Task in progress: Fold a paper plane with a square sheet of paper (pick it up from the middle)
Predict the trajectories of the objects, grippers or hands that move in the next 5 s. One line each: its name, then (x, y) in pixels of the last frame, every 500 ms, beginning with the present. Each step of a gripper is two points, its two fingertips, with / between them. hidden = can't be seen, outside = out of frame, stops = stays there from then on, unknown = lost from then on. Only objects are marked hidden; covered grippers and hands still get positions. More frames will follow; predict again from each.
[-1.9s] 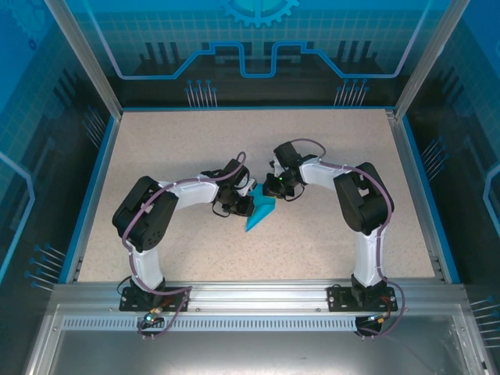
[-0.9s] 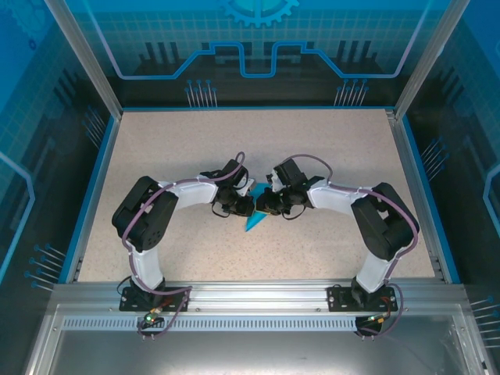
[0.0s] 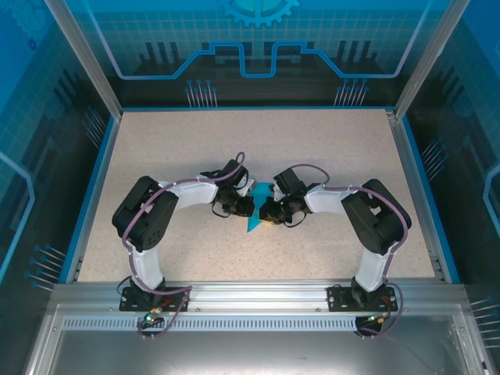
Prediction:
robot's right gripper: (260, 219)/(262, 220) (264, 210)/(266, 211) (266, 211)/(268, 212) (270, 208)/(272, 209) (268, 200)/(270, 201) (269, 197)/(271, 198) (269, 198)/(271, 198) (266, 192)/(268, 193) (265, 215)/(266, 216) (268, 210)/(269, 211) (269, 209)/(270, 210)

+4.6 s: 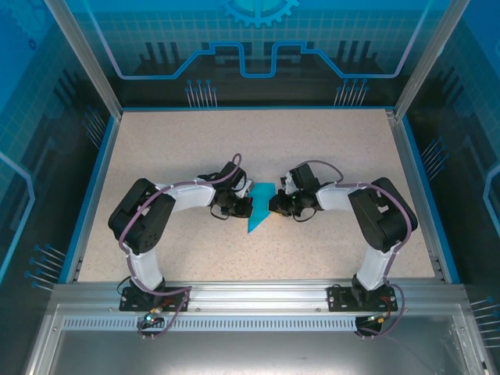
robot's right gripper: (268, 210)/(270, 210) (268, 208)/(270, 209) (269, 206)/(270, 207) (259, 217)/(260, 217) (253, 225)/(254, 225) (252, 227)/(254, 227) (249, 230)/(250, 230) (247, 232)/(248, 232) (255, 215)/(256, 216) (256, 222)/(258, 222) (260, 217)/(261, 218)

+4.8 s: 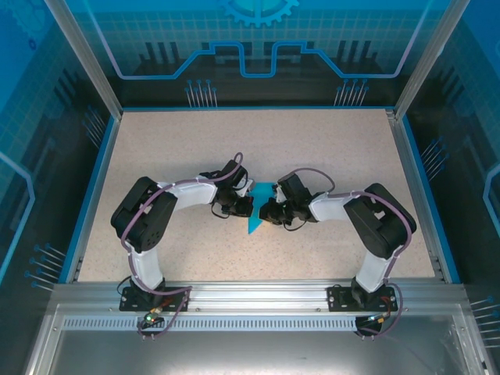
robot's left gripper: (249, 215)/(249, 215) (249, 215)/(249, 215) (249, 215)/(249, 215) (249, 215)/(250, 215) (243, 203)/(252, 204) (255, 209)/(257, 209) (250, 213)/(252, 213) (249, 213)/(252, 213) (252, 214)/(262, 215) (249, 223)/(261, 226) (247, 222)/(254, 224)
robot's right gripper: (259, 217)/(261, 218) (265, 213)/(267, 213) (269, 209)/(271, 210) (269, 206)/(271, 206) (277, 195)/(283, 198) (274, 205)/(282, 209) (269, 205)/(276, 209) (267, 202)/(272, 205) (263, 200)/(267, 203) stops

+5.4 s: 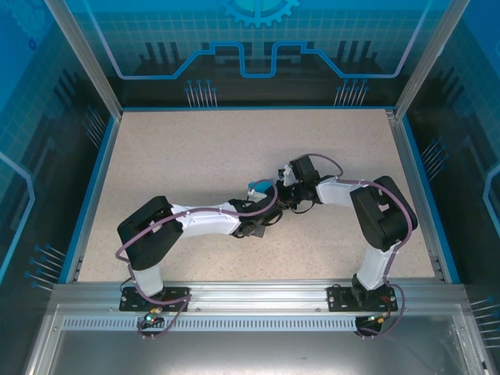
robot's right gripper: (263, 201)/(266, 203) (266, 199)/(270, 202) (276, 200)/(282, 204) (263, 205)/(266, 206) (251, 201)/(254, 202) stops

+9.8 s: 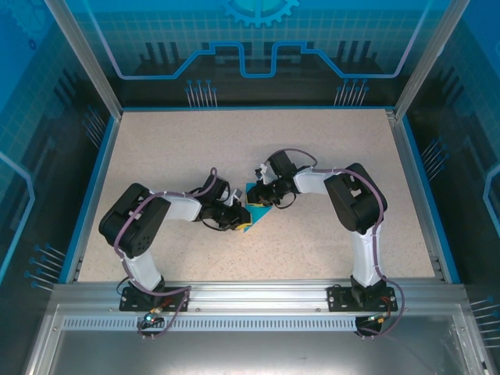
robot's left gripper: (250, 225)/(252, 224) (249, 228)/(250, 227) (242, 237)/(244, 236) (247, 217)/(250, 216) (249, 223)/(250, 223) stops
robot's right gripper: (247, 204)/(250, 205) (247, 204)/(250, 205) (247, 204)/(250, 205) (247, 204)/(250, 205) (247, 203)/(250, 204) (249, 195)/(253, 196) (249, 211)/(251, 211) (252, 205)/(255, 206) (254, 199)/(257, 201) (255, 198)/(258, 199) (256, 193)/(258, 194)

